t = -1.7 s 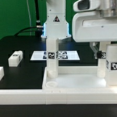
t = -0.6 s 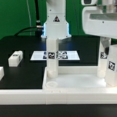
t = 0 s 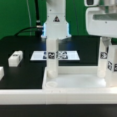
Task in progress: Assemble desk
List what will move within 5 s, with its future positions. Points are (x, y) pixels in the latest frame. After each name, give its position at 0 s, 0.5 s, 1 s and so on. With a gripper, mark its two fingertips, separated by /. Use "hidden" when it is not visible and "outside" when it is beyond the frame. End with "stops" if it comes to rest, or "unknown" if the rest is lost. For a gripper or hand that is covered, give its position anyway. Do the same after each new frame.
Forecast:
gripper: (113, 54)/outside (107, 56)/outside (108, 58)/outside (110, 58)/outside (113, 56)/outside (113, 57)/outside (104, 57)/outside (104, 57)/outside (109, 56)/outside (110, 55)/outside (111, 54)/outside

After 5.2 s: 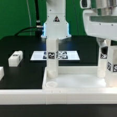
white desk top: (80, 78) (80, 78) (80, 78) (76, 76) (73, 74) (72, 76) stops
white desk leg: (113, 66) (113, 66) (113, 66) (105, 66) (97, 66) (100, 65) stops
white desk leg: (52, 56) (52, 56) (52, 56) (55, 52) (57, 47) (52, 51) stops
white desk leg: (104, 56) (104, 56) (104, 56) (104, 56) (104, 55) (101, 54) stops
gripper: (108, 54)/outside (105, 56)/outside (106, 58)/outside (107, 57)/outside (92, 56)/(102, 58) (87, 55)/(107, 59) (73, 39)/(99, 41) (70, 39)/(95, 41) (38, 32)/(61, 32) (33, 34)/(58, 33) (10, 47)/(31, 47)

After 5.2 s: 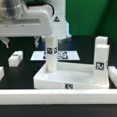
white desk leg: (16, 59) (16, 59) (16, 59) (16, 59) (17, 59) (18, 59) (18, 52) (17, 44) (20, 39) (25, 32) (32, 28)
gripper: (12, 47)/(33, 46) (6, 58)/(23, 57) (5, 59)/(22, 58) (9, 60)/(25, 59) (9, 61)/(24, 60) (13, 61)/(20, 60) (14, 48)/(22, 48) (12, 45)/(20, 44) (9, 33)/(19, 33) (23, 24)/(33, 24) (21, 18)/(32, 18)

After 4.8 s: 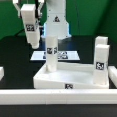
white desk leg: (31, 25) (33, 33) (41, 37) (36, 39) (38, 45) (43, 53) (44, 56) (45, 57) stops
gripper: (24, 18)/(35, 18) (26, 22)/(38, 22) (38, 27)/(50, 28) (26, 29)/(37, 29) (38, 33)/(49, 33) (38, 45)/(48, 45) (38, 49)/(49, 50) (38, 49)/(49, 50) (31, 49)/(55, 51) (36, 43)/(60, 43) (34, 52)/(56, 50)

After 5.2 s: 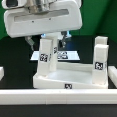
white desk top: (71, 76) (72, 76) (77, 76) (79, 77) (80, 77) (80, 77) (80, 77) stops
white desk leg: (100, 64) (101, 64) (107, 62) (110, 62) (112, 63) (112, 63) (112, 63) (112, 64) (113, 65) stops
white desk leg: (45, 58) (45, 58) (48, 58) (51, 61) (53, 62) (53, 62) (52, 63) (52, 64) (52, 65) stops
white desk leg: (52, 51) (52, 51) (53, 51) (53, 53) (52, 53) (52, 53) (51, 54) (50, 55) (51, 55) stops
white desk leg: (100, 54) (100, 54) (101, 53) (101, 53) (101, 54) (101, 54) (101, 54) (100, 54) (102, 55) (103, 55) (103, 55)
gripper: (36, 50)/(59, 48) (39, 49)/(58, 47) (44, 49)/(53, 50) (54, 53)/(56, 56) (51, 53)/(59, 57) (45, 53)/(64, 55) (45, 53)/(65, 52) (48, 53)/(58, 54) (58, 54)/(61, 58) (55, 53)/(64, 59) (49, 53)/(68, 55)

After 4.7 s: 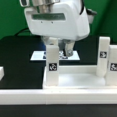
gripper: (51, 52)/(66, 56) (43, 54)/(67, 54) (41, 56)/(62, 54) (46, 55)/(56, 55) (51, 55)/(53, 58) (49, 55)/(58, 58) (43, 56)/(63, 57) (40, 56)/(66, 54) (46, 56)/(57, 56) (52, 53)/(57, 56) (54, 54)/(54, 57)

